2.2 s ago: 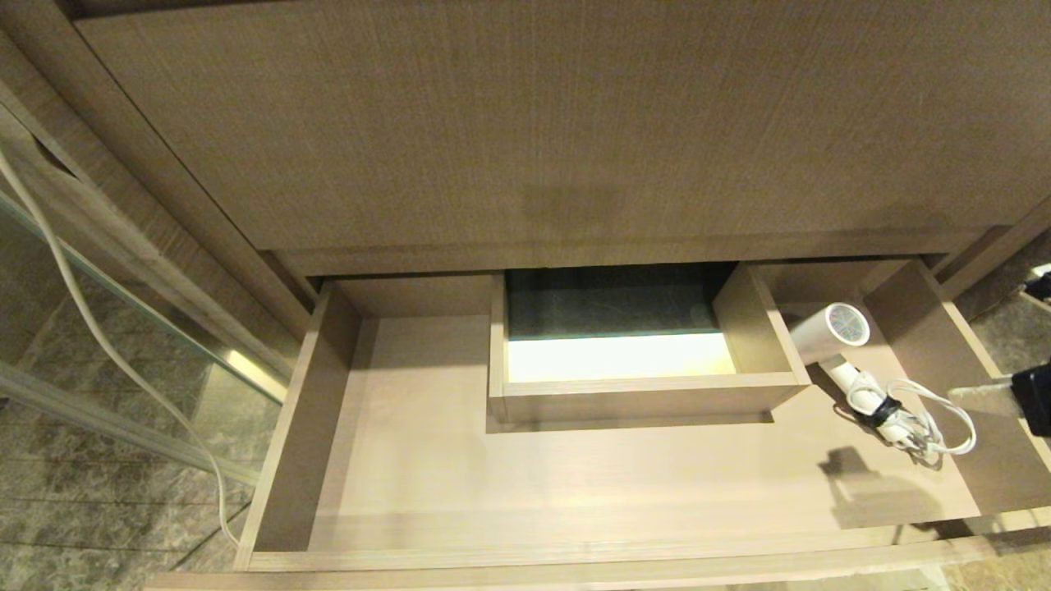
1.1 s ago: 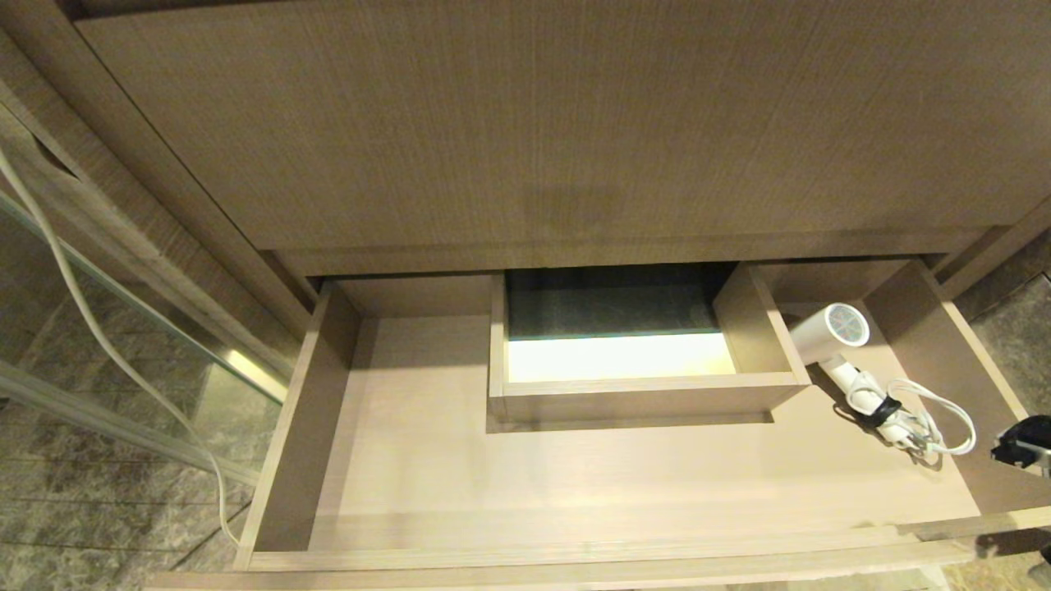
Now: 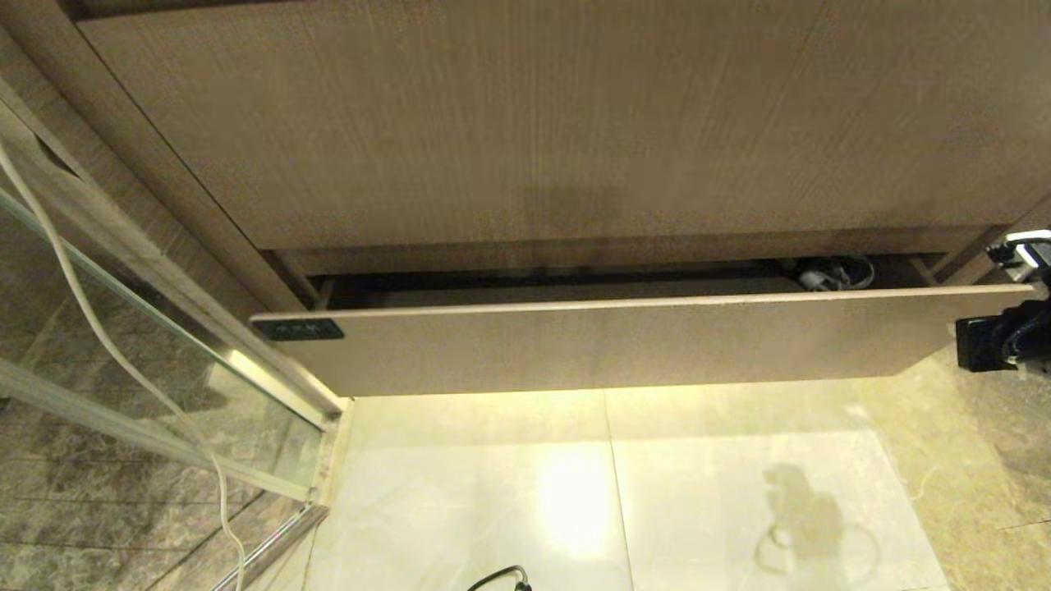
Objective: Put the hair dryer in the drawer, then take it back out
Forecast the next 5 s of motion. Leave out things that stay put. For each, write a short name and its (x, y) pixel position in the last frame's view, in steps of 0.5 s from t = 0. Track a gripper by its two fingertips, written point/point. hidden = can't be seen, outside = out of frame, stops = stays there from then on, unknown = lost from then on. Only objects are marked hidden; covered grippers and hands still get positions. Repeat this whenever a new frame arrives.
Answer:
wooden drawer: (632, 323) (632, 302) stops
robot's right gripper: (953, 327)/(955, 327) (996, 330)/(999, 330) outside outside outside outside outside outside (828, 370)/(846, 359) (721, 388)/(740, 338) (740, 376)/(743, 305)

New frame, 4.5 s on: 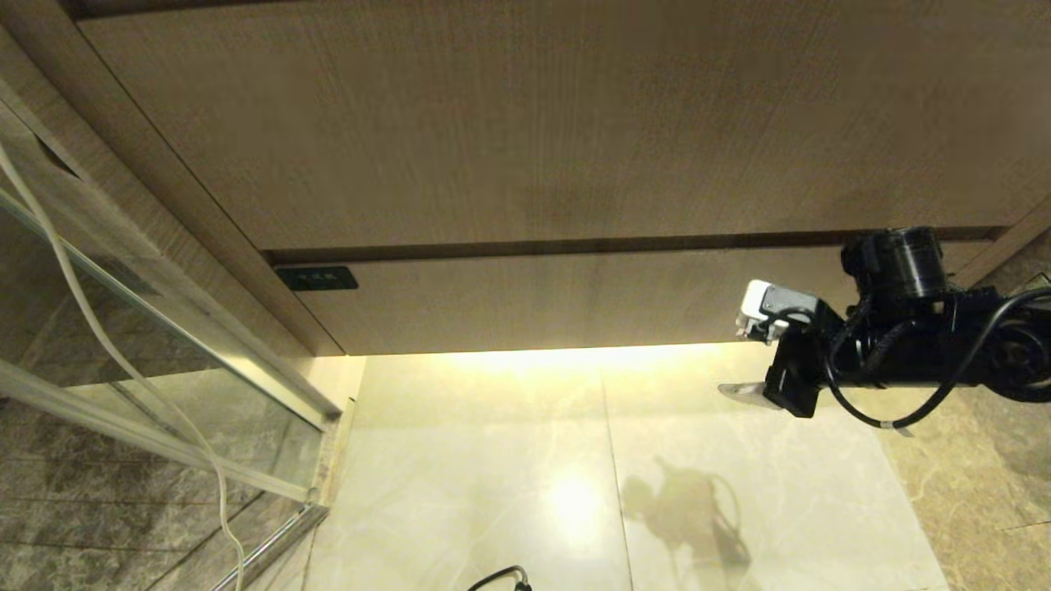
wooden drawer: (632, 299) (632, 299) (632, 299) (632, 299) (632, 299) (632, 299) (632, 299) (632, 306) (632, 326) (632, 336) (632, 341)
robot's right gripper: (723, 393)/(739, 340) (740, 373)/(745, 301) (732, 343)/(747, 268) (715, 339)/(731, 262) (700, 326)/(716, 251) (689, 317)/(705, 246) (687, 318)/(702, 250) (715, 350)/(727, 283) (732, 359)/(749, 294) (742, 351)/(763, 283) (776, 353)/(805, 279)

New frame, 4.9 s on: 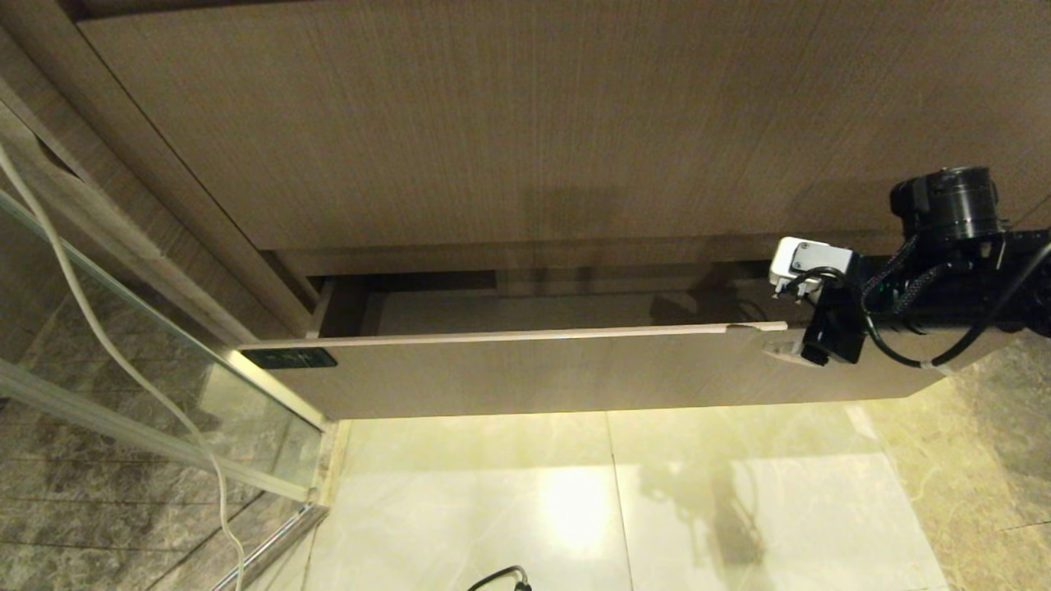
wooden drawer: (632, 338) (632, 349) (632, 360) (632, 379) (632, 399) (632, 419) (632, 431) stops
white hair dryer: hidden hidden (819, 297) (831, 316) (845, 338) (858, 360) (866, 374) (869, 379) (869, 379) (866, 377) (865, 372)
robot's right gripper: (766, 350)/(791, 277) (797, 366)/(855, 313) (869, 385)/(951, 348) (909, 358)/(941, 347) (914, 336)/(917, 336) (877, 343)/(899, 337) (861, 365)/(908, 347) (830, 380)/(881, 360) (815, 385)/(866, 365) (803, 379)/(851, 360) (816, 378)/(844, 367)

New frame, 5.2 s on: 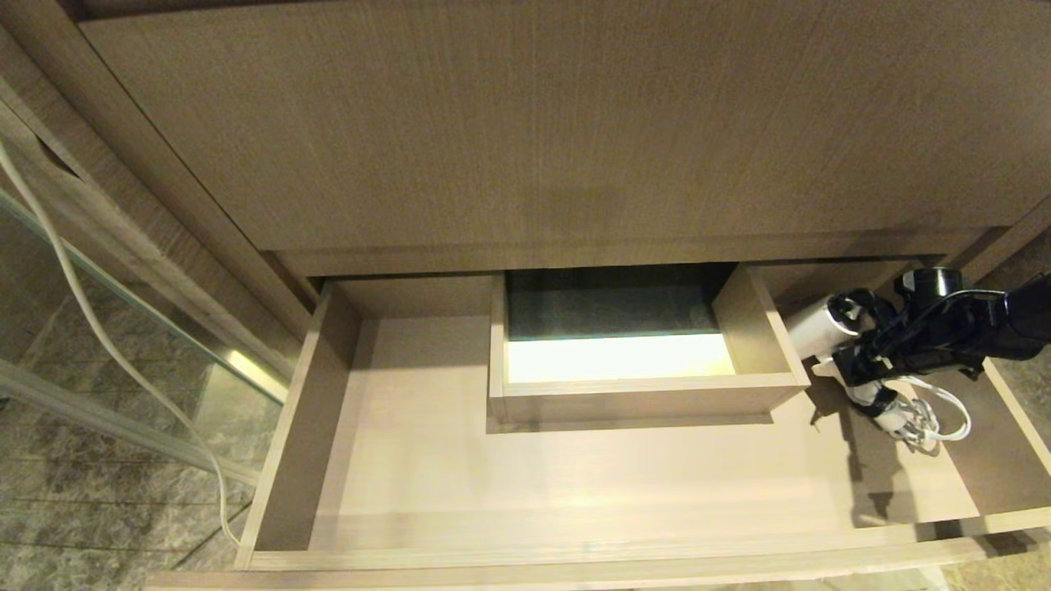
wooden drawer: (632, 435) (632, 435) (632, 435) (632, 435) (632, 435) (632, 435) (632, 435) (632, 435) (632, 439) (626, 451) (623, 462)
white hair dryer: (865, 369) (882, 355) (910, 330) (942, 320) (988, 307) (1023, 304) (1031, 303) (1035, 302) (1021, 305) (1034, 297) (1041, 295)
robot's right gripper: (820, 376)/(841, 367) (838, 357)/(857, 349) (862, 332)/(882, 323) (899, 329)/(923, 319) (951, 319)/(980, 306) (993, 315)/(1028, 300) (1000, 317)/(1035, 302) (1001, 316)/(1036, 301) (1003, 314)/(1039, 299) (1010, 312)/(1046, 296) (1012, 312)/(1049, 296)

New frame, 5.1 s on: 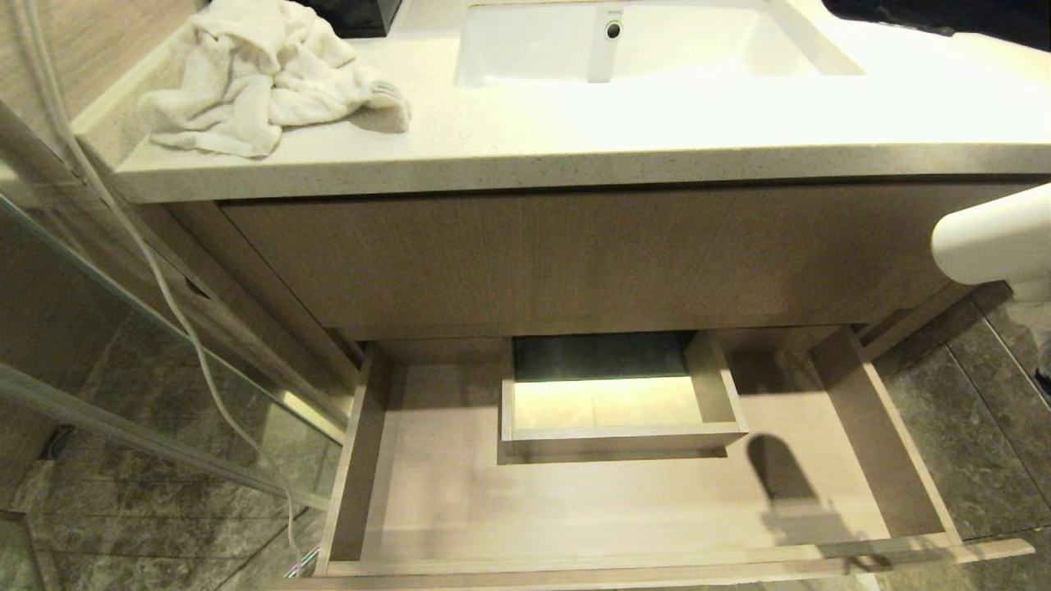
wooden drawer: (622, 463) (621, 472) (619, 479) (621, 495) (623, 510) (625, 527) (628, 546) (629, 555) stops
white hair dryer: (1041, 295) (1041, 297) (1043, 292) (1043, 289) (1044, 285) (1044, 280) (1045, 267) (1043, 251) (1028, 236) (1000, 226) (991, 223)
robot's right gripper: (1013, 311)/(1049, 296) (1013, 310)/(1049, 294) (1015, 306)/outside (1017, 299)/outside (1019, 296)/outside (1020, 292)/outside (1017, 275)/outside (1020, 241)/outside (1003, 235)/(1038, 220) (964, 236)/(998, 217) (960, 248)/(1026, 212)

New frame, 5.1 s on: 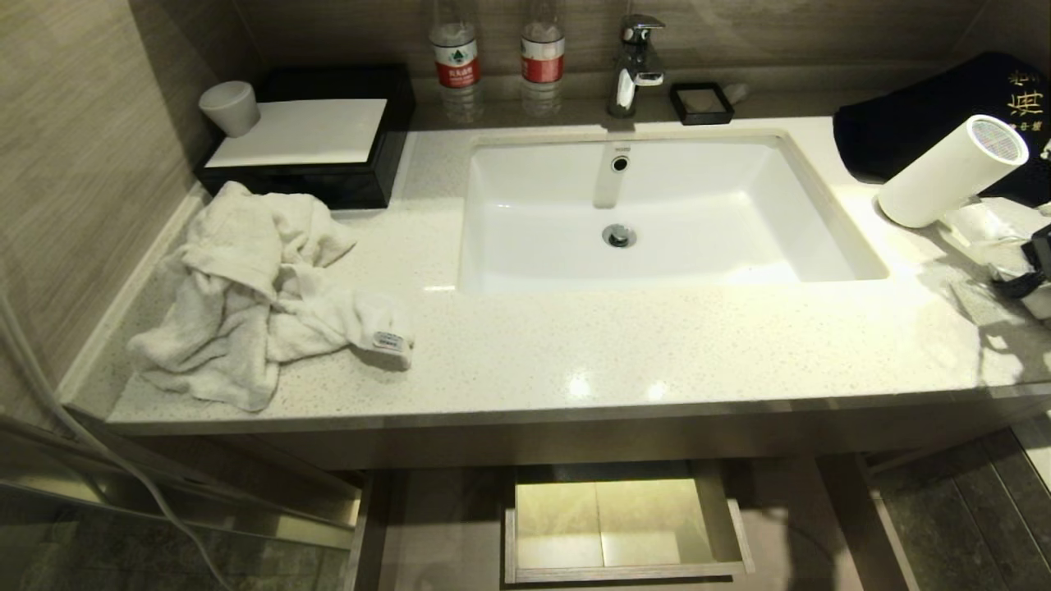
wooden drawer: (629, 555) (629, 555) (627, 543) (623, 517) (619, 486) (621, 475) (623, 465) (624, 454) (630, 443) (630, 435) (626, 433)
white hair dryer: (989, 222) (990, 222) (968, 202) (937, 172) (906, 141) (940, 94) (974, 47) (1005, 3) hidden hidden hidden
robot's right gripper: (973, 251)/(1047, 212) outside outside outside outside outside outside outside outside outside outside

